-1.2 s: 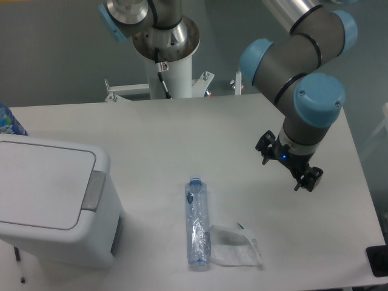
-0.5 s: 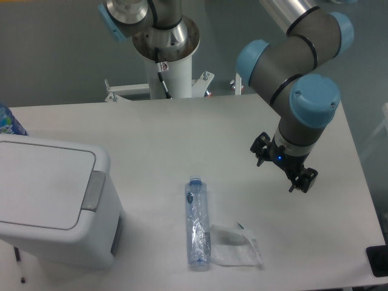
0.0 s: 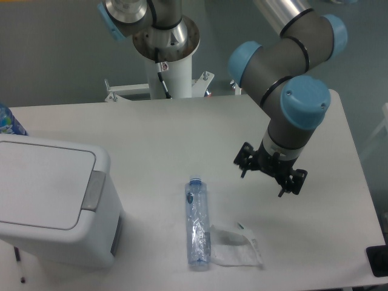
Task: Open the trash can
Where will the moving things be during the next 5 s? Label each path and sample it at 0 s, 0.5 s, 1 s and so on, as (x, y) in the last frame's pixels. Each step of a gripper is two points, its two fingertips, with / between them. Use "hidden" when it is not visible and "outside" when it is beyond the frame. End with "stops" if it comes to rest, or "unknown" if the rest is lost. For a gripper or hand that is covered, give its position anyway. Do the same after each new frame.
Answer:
gripper: (280, 190)/(246, 173) (254, 212)/(213, 202) (207, 215)/(162, 200) (180, 216)/(134, 200) (156, 205)/(110, 188) (148, 200)/(102, 183) (143, 207)/(97, 191) stops

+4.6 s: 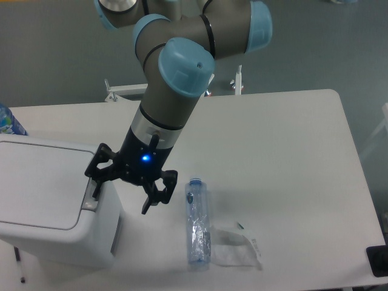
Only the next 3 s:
gripper: (144, 209)/(99, 194) (142, 209)/(98, 194) (143, 210)/(98, 195) (142, 209)/(98, 194) (155, 211)/(109, 196) (237, 212)/(194, 203) (288, 209)/(247, 202)

